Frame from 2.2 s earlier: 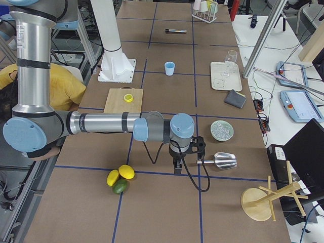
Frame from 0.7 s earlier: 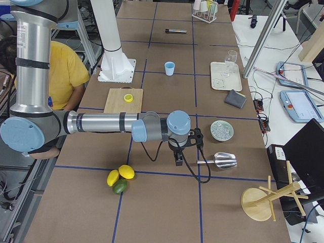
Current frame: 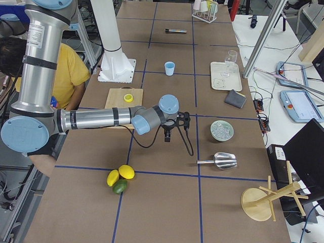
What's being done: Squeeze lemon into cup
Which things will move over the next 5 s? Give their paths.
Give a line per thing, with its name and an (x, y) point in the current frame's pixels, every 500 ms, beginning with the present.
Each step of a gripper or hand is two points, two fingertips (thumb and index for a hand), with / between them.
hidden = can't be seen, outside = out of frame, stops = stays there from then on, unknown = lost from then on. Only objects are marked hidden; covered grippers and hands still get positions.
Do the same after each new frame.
robot's right gripper: (168, 124)/(167, 139) (157, 105)/(155, 118) (141, 90)/(137, 102) (131, 90)/(127, 100) (129, 91)/(125, 100) (129, 93)/(126, 102) (129, 93)/(126, 102) (129, 94)/(126, 103) (129, 95)/(126, 102) (129, 95)/(127, 101) (130, 94)/(128, 100)

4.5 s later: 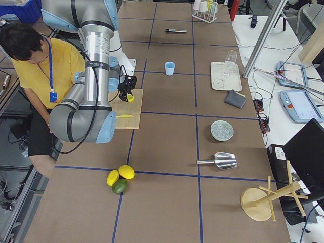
yellow lemon slice: (130, 97) (130, 96) (131, 96) (132, 94) (135, 88) (143, 79) (154, 70) (167, 62) (170, 62) stops
robot's right gripper: (130, 95)/(127, 101) (130, 94)/(128, 100) (131, 93)/(129, 99) (131, 91)/(129, 97) (134, 86)/(132, 93) (142, 76)/(139, 83) (157, 67)/(154, 73) (167, 59)/(164, 65) (170, 59)/(167, 64) stops

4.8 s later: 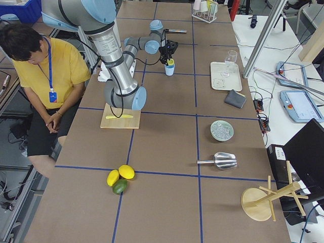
robot's left gripper: outside outside (181, 2)/(179, 4) (184, 17)/(184, 21) (184, 26)/(184, 30) (183, 28)/(182, 32) (181, 29)/(181, 33) (181, 31)/(180, 34) (181, 31)/(181, 33) (180, 34)/(179, 36) (179, 41)/(177, 42)
robot's right gripper: (171, 60)/(167, 66) (171, 59)/(167, 66) (174, 60)/(169, 68) (177, 76)/(173, 86) (176, 89)/(172, 100) stops

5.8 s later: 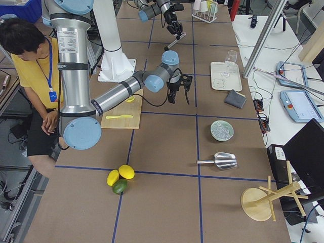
metal muddler with black tip: (175, 42) (175, 46) (176, 50) (175, 54) (173, 59) (173, 60) (172, 60) (174, 55) (179, 42) (185, 34) (188, 28)
hand on the right: (43, 125)/(48, 134) (42, 103)/(44, 111) (40, 81)/(41, 87) (41, 76)/(40, 80) (45, 119)/(48, 124) (46, 124)/(49, 129) stops
robot's left gripper: (182, 40)/(179, 41) (183, 40)/(181, 42) (180, 45)/(178, 46) (180, 49)/(178, 51) (177, 54)/(176, 56) (176, 56)/(174, 58) (175, 56)/(174, 58) (176, 50)/(174, 52) (182, 36)/(180, 38) (191, 29)/(188, 32) (196, 24)/(194, 27)

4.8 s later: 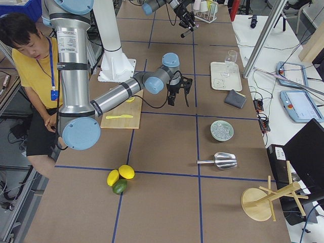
metal muddler with black tip: (189, 31) (185, 24) (181, 21) (180, 23) (178, 26) (176, 28) (174, 30) stops
robot's left gripper: (195, 29)/(193, 31) (194, 23)/(192, 25) (187, 21)/(186, 22) (183, 24)/(183, 25) (183, 26)/(183, 28) (181, 27)/(181, 29) (179, 31)/(179, 33) (179, 31)/(178, 33) (178, 31)/(178, 33) (179, 26)/(177, 31) (179, 17)/(177, 21)

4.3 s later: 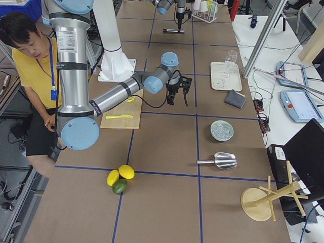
robot's left gripper: (179, 29)/(178, 33) (178, 23)/(176, 27) (180, 12)/(177, 15) (179, 2)/(176, 5) outside outside stops
robot's right gripper: (176, 93)/(172, 105) (175, 94)/(171, 106) (174, 104)/(171, 117) (183, 132)/(183, 147) (183, 147)/(185, 164) (180, 151)/(183, 168) (178, 151)/(180, 169) (178, 150)/(181, 168) (177, 149)/(180, 166) stops

